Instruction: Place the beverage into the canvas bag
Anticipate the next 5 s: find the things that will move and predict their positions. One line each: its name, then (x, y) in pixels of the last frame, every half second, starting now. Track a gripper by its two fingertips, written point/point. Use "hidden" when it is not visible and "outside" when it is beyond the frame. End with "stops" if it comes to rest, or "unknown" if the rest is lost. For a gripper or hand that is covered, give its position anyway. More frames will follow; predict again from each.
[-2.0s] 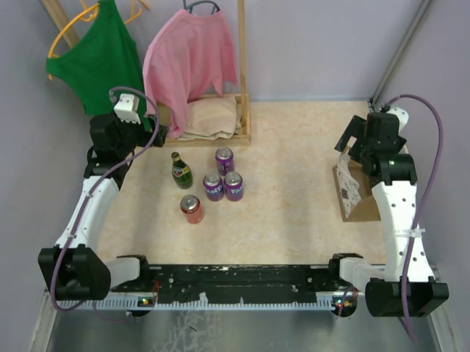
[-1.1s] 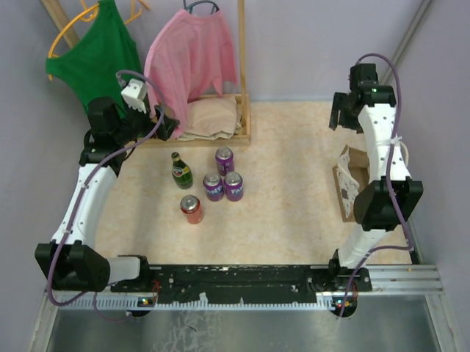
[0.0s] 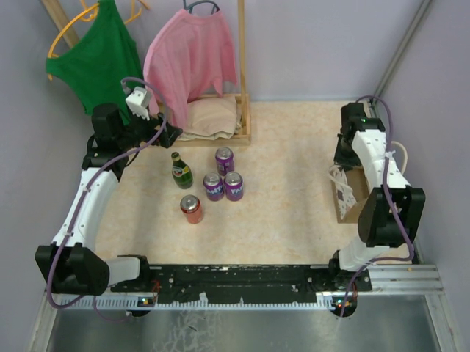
brown canvas bag: (361, 186) (332, 188) (302, 183) (284, 186) (275, 186) stops
robot's left gripper: (162, 122)/(182, 130) (164, 122)/(184, 130) (165, 124)/(185, 133) (168, 129)/(187, 137) stops
robot's right gripper: (341, 171)/(342, 171) (314, 173)/(315, 173) (283, 166)/(284, 166) (257, 171)/(258, 171) (252, 171)/(252, 171) (247, 161)/(261, 165) (257, 143)/(277, 147) (298, 130)/(321, 136) (305, 152)/(327, 159) (295, 147)/(315, 153) (289, 177)/(308, 180)

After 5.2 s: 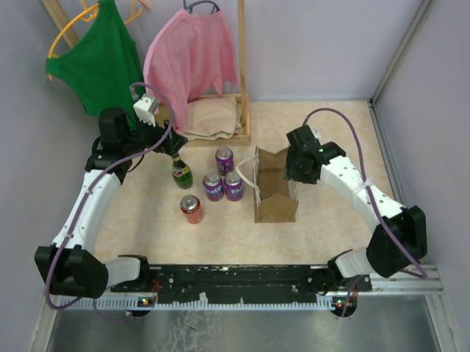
brown canvas bag: (276, 186) (275, 192) (273, 197) stops
purple soda can: (225, 161) (225, 161) (225, 161) (225, 161) (225, 161) (225, 161) (225, 161) (225, 161) (225, 161) (225, 158) (230, 140)
robot's left gripper: (167, 131)/(187, 139) (168, 131)/(187, 139) (168, 132)/(188, 139) (168, 132)/(188, 139) (165, 126)/(185, 135) (201, 122)/(216, 135) (213, 134)/(225, 147) (219, 144)/(230, 157) (221, 152)/(232, 164) (220, 154)/(230, 164) (223, 125)/(234, 137)
robot's right gripper: (289, 179)/(302, 181) (292, 192)/(294, 192) (292, 199)/(297, 199) (281, 174)/(298, 178) (291, 154)/(320, 160) (304, 143)/(333, 151) (308, 150)/(338, 160) (308, 153)/(337, 163) (307, 159)/(336, 169) (308, 162)/(336, 173) (308, 164)/(336, 175)

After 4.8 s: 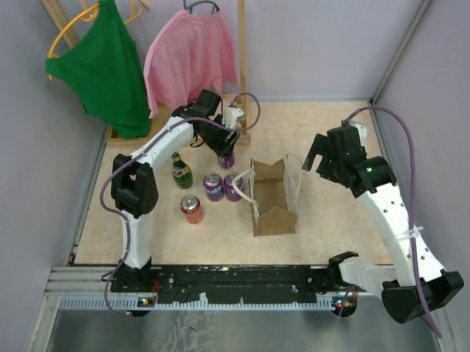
purple soda can: (225, 154) (236, 117) (254, 161) (266, 171) (275, 177) stops
robot's left gripper: (221, 146)/(231, 156) (226, 104)/(237, 118) (247, 149)/(250, 167) (262, 164)/(265, 181) (270, 166)/(274, 182) (271, 172)/(276, 187) (270, 170)/(276, 185) (272, 172)/(279, 186) (271, 173)/(278, 187) (273, 170)/(282, 187) (275, 152)/(286, 170)
robot's right gripper: (308, 164)/(336, 174) (308, 165)/(336, 176) (308, 165)/(335, 176) (308, 169)/(335, 180) (308, 170)/(335, 181) (308, 173)/(335, 185) (308, 173)/(335, 185) (306, 174)/(334, 185) (307, 175)/(334, 186) stops

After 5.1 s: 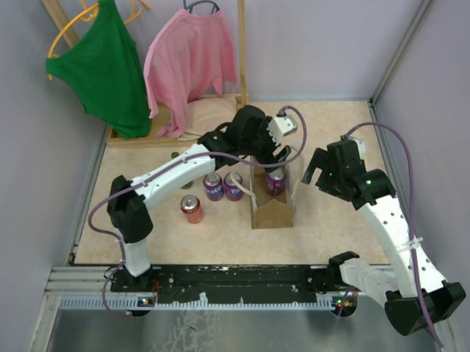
red soda can: (192, 209) (192, 209) (192, 209) (192, 208) (193, 203) (195, 198) (213, 142) (254, 154) (264, 172) (260, 178) (258, 181)
robot's left gripper: (275, 145)/(286, 164) (201, 125)/(219, 138) (185, 184)/(198, 202) (185, 195)/(197, 211) (186, 199)/(197, 214) (188, 191)/(197, 203) (199, 122)/(212, 136) (250, 138)/(258, 153) (253, 163)/(257, 179) (256, 168)/(260, 184) (254, 170)/(259, 185)

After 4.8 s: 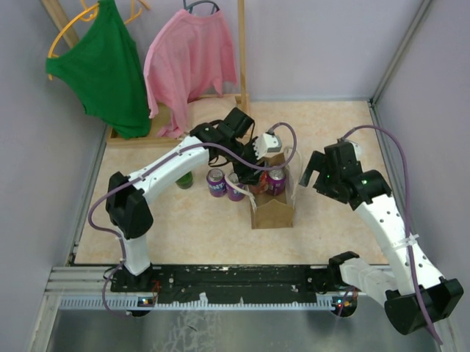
robot's left gripper: (254, 169)/(258, 184) (256, 171)/(260, 186) (257, 174)/(262, 188) (257, 173)/(263, 189) (258, 160)/(267, 181) (207, 105)/(227, 122) (200, 141)/(213, 160) (209, 153)/(214, 173) (211, 165)/(213, 186) (214, 163)/(215, 184) (218, 171)/(218, 190)

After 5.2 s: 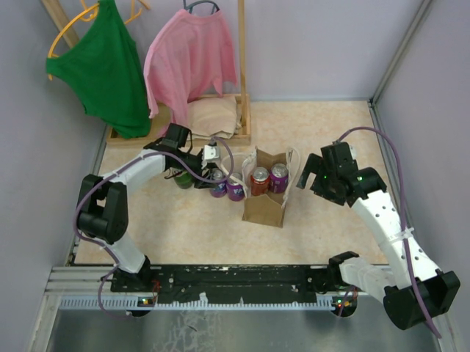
purple soda can: (217, 183) (212, 179) (218, 129) (253, 149) (265, 177) (271, 175) (274, 173) (270, 188) (274, 188) (275, 190) (275, 193)
robot's left gripper: (219, 171)/(219, 187) (212, 166)/(214, 181) (200, 98)/(211, 113) (251, 133)/(254, 150) (265, 163)/(267, 180) (272, 160)/(274, 176) (274, 156)/(276, 173) (270, 176)/(272, 191) (275, 175)/(277, 191) (276, 177)/(278, 194) (277, 179)/(279, 196)

